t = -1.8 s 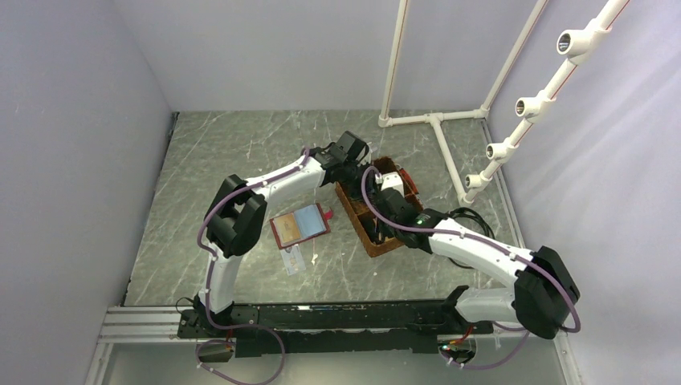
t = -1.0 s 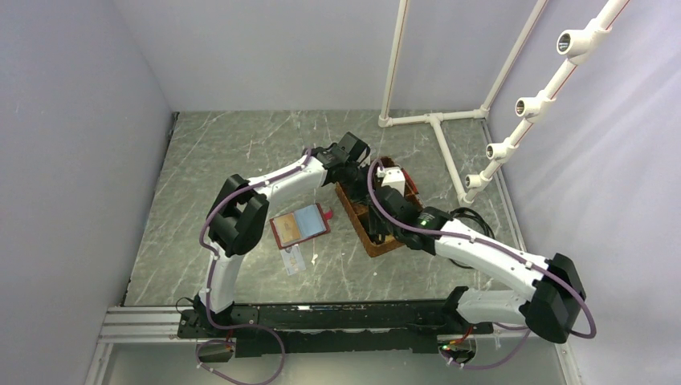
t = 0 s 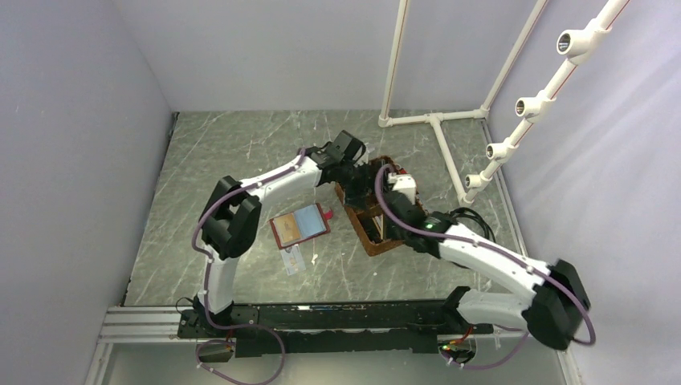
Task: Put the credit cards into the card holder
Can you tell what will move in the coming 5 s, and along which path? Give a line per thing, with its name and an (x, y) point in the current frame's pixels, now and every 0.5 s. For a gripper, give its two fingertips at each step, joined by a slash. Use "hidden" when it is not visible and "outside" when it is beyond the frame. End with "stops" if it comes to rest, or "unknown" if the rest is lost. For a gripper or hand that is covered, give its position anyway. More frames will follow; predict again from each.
black credit card: hidden (366, 201) (318, 191) (310, 188) (298, 190) (284, 216) (286, 223) (290, 225) stops
robot's left gripper: (368, 208)/(392, 201) (346, 197)/(359, 192) (312, 202)/(316, 202) (304, 202)/(306, 198) (298, 198)/(298, 198) (283, 220)/(283, 220) (285, 229)/(285, 229) (289, 228)/(289, 228) stops
robot's right gripper: (393, 225)/(393, 225) (367, 208)/(367, 208) (327, 199)/(327, 199) (319, 197)/(319, 197) (308, 199)/(308, 199) (304, 212)/(308, 210) (318, 221)/(318, 221) stops

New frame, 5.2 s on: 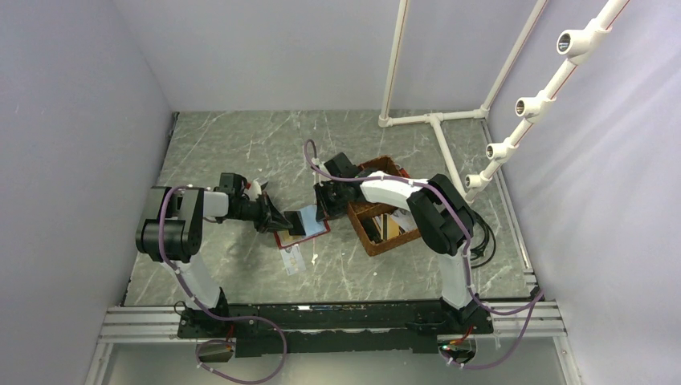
black credit card: (295, 223) (298, 223) (301, 222) stops
robot's left gripper: (292, 226)/(292, 226) (296, 227)/(296, 227) (299, 227)/(299, 227) (304, 227)/(308, 223) (298, 230)/(303, 226) (298, 230)/(306, 225) (304, 224)/(304, 224) (303, 229)/(303, 229) stops

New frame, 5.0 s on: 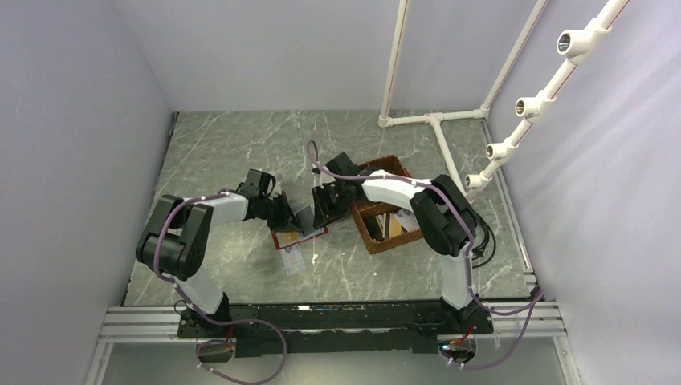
black credit card: (304, 219) (305, 219) (304, 219) (301, 218) (289, 225) (285, 229) stops
robot's left gripper: (302, 229)/(302, 229) (302, 229)/(302, 229) (302, 229)/(302, 229) (295, 229)/(300, 226) (270, 224)/(278, 217) (268, 229)/(280, 219) (265, 240)/(282, 227) (329, 227)/(345, 220) (357, 228)/(369, 222) (359, 229)/(370, 224) (352, 221)/(369, 215)
robot's right gripper: (315, 227)/(320, 226) (317, 228)/(320, 228) (315, 229)/(318, 228) (307, 230)/(311, 229) (288, 229)/(297, 227) (297, 228)/(309, 225) (336, 206)/(355, 201) (383, 226)/(405, 228) (374, 221)/(393, 223) (371, 221)/(385, 223) (378, 211)/(392, 211)

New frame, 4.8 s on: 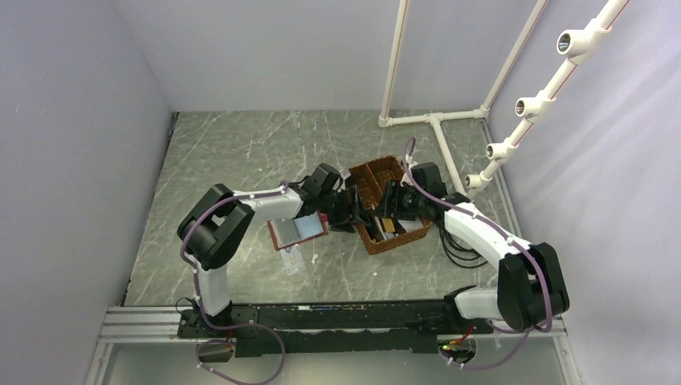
gold credit card with black stripe: (387, 224) (393, 220) (392, 217) (382, 214) (372, 211) (361, 209) (327, 204) (311, 213) (310, 225) (306, 228) (302, 226)
robot's left gripper: (354, 230)/(370, 224) (363, 200)/(376, 192) (381, 201)/(383, 200) (373, 198)/(373, 198) (363, 198)/(363, 198) (358, 197)/(358, 197) (274, 201)/(292, 187) (265, 236)/(281, 225) stops
robot's right gripper: (376, 213)/(389, 214) (380, 209)/(394, 208) (379, 206)/(393, 205) (371, 211)/(386, 210) (369, 208)/(375, 209) (364, 216)/(365, 216) (325, 203)/(325, 203) (315, 221)/(315, 221) (314, 228)/(315, 228) (312, 232)/(312, 232) (306, 228)/(306, 228)

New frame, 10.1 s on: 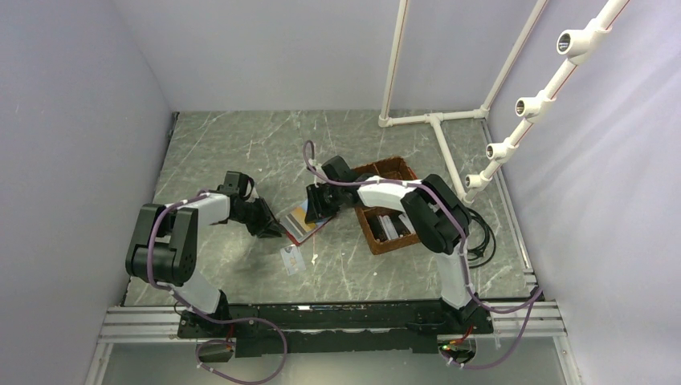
robot's left gripper: (280, 235)/(284, 232) (281, 233)/(282, 231) (262, 240)/(273, 230) (283, 231)/(291, 215) (284, 207)/(292, 192) (304, 210)/(310, 200) (303, 211)/(303, 210) stops
robot's right gripper: (306, 222)/(311, 221) (300, 230)/(303, 229) (305, 225)/(318, 220) (319, 217)/(328, 214) (304, 222)/(314, 221) (325, 199)/(336, 198) (326, 211)/(332, 210) (322, 208)/(322, 208) (313, 212)/(313, 212) stops

